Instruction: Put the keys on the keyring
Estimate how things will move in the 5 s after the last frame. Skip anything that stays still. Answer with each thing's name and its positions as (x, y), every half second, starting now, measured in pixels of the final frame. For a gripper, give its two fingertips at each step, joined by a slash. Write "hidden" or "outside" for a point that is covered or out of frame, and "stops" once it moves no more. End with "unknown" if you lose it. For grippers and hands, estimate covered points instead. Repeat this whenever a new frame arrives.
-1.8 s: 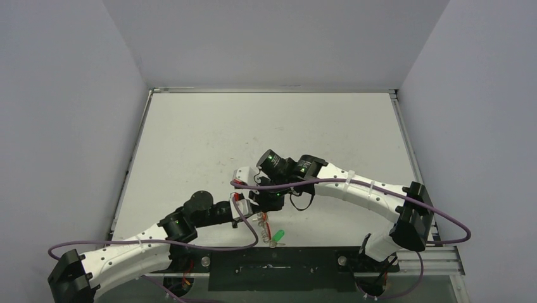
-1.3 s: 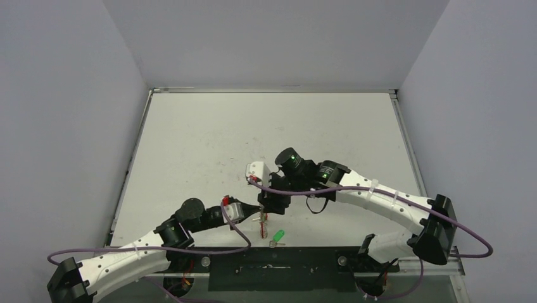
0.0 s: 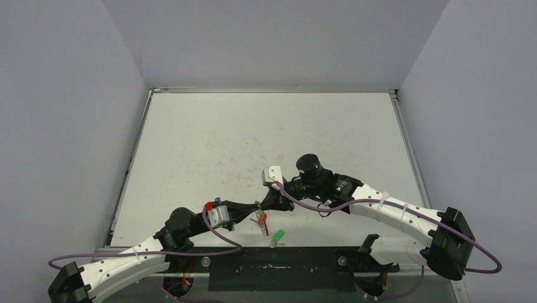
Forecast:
robot's right gripper: (261, 208)/(260, 205) (263, 208)/(263, 206) (262, 212)/(262, 210) (261, 214)/(261, 212) (261, 213)/(261, 207) (264, 202)/(266, 190) (262, 206)/(263, 194) (262, 207)/(262, 200) (262, 207)/(262, 206) (262, 207)/(262, 205) (266, 211)/(267, 198)

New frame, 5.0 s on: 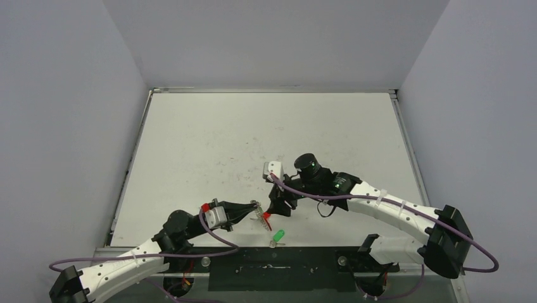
large metal keyring with red grip: (263, 218) (255, 218) (247, 218) (247, 217) (253, 215) (256, 214) (256, 216) (256, 217) (260, 220) (274, 215) (289, 199)
key with red tag: (264, 216) (256, 217) (247, 217) (242, 217) (240, 216) (238, 216) (238, 217) (239, 218) (242, 220) (254, 219) (268, 213)
key with green tag: (259, 210) hidden hidden hidden hidden (264, 196) (264, 196) (263, 196) (268, 199) (279, 203) hidden
robot's left gripper: (256, 204)/(257, 206) (246, 198)/(247, 200) (243, 197)/(243, 199) (263, 171)/(272, 191) (235, 176)/(257, 190) (223, 202)/(245, 201) (224, 206)/(239, 198) (230, 213)/(241, 207) (238, 206)/(239, 206) (243, 189)/(246, 189) (242, 194)/(251, 195)
robot's right gripper: (267, 210)/(269, 196) (278, 198)/(291, 172) (283, 195)/(301, 176) (291, 189)/(313, 178) (283, 197)/(304, 187) (267, 189)/(280, 182) (260, 194)/(268, 187) (266, 194)/(271, 190) (270, 200)/(271, 199) (285, 201)/(287, 201) (301, 183)/(305, 184)

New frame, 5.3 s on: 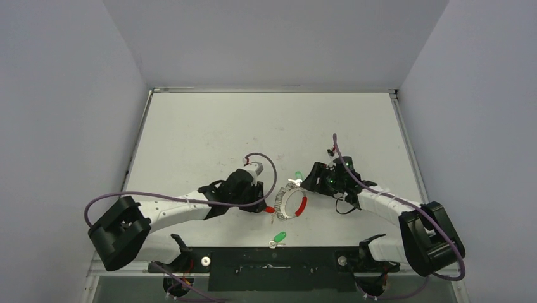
large metal keyring with red grip: (290, 202) (295, 199) (294, 196) (285, 194) (281, 194) (269, 195) stops
key with red tag: (270, 213) (271, 213) (270, 202) (261, 202) hidden (254, 184) (250, 185) stops
key with green tag: (298, 177) (301, 178) (309, 183) (311, 190) (305, 197) (287, 213) stops
robot's left gripper: (258, 204)/(265, 206) (275, 204)/(278, 205) (262, 189)/(267, 192) (254, 195)/(264, 198) (264, 202)/(268, 202) (246, 193)/(253, 194) (241, 198)/(249, 199) (242, 204)/(250, 205) stops
robot's right gripper: (301, 186)/(312, 188) (301, 204)/(308, 206) (289, 207)/(298, 209) (296, 176)/(309, 175) (297, 191)/(303, 191) (276, 209)/(286, 208) (286, 199)/(292, 196) (287, 206)/(295, 200) (286, 208)/(291, 202) (285, 205)/(287, 202) (284, 202)/(285, 201)

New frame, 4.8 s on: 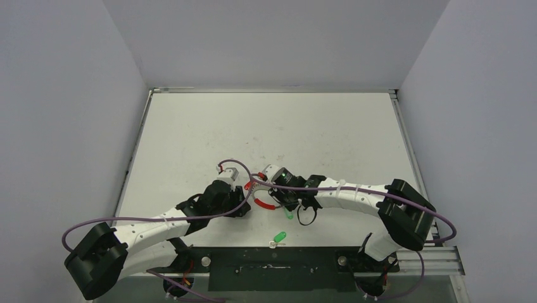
key with red tag: (249, 185) (249, 185) (251, 182) (269, 168) (269, 168) stops
key with green tag: (289, 212) (289, 212) (289, 212) (289, 212) (288, 213) (273, 214) (273, 214) (273, 214) (273, 214) hidden hidden
robot's left gripper: (241, 206)/(249, 207) (241, 206)/(250, 206) (243, 195)/(250, 194) (263, 169)/(269, 169) (251, 173)/(260, 174) (241, 187)/(250, 189) (238, 190)/(247, 192) stops
robot's right gripper: (285, 203)/(286, 202) (286, 194)/(288, 192) (287, 203)/(296, 198) (289, 200)/(299, 193) (280, 209)/(290, 205) (266, 212)/(275, 203) (279, 208)/(284, 195) (280, 211)/(281, 200) (279, 208)/(279, 200) (278, 203)/(279, 201) (278, 198)/(278, 196)

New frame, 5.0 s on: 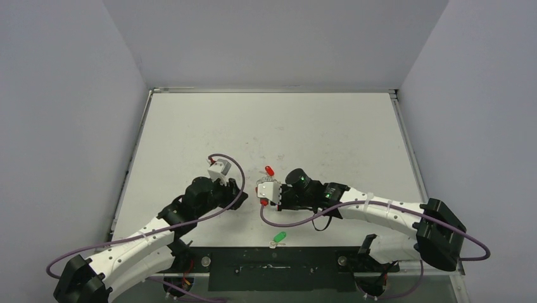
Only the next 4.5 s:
robot's right gripper: (277, 199)/(277, 197) (269, 211)/(270, 209) (266, 209)/(267, 204) (269, 214)/(270, 207) (270, 215)/(270, 212) (269, 211)/(270, 209) (266, 215)/(267, 206) (267, 213)/(268, 207) (273, 212)/(273, 210) (279, 205)/(279, 203)

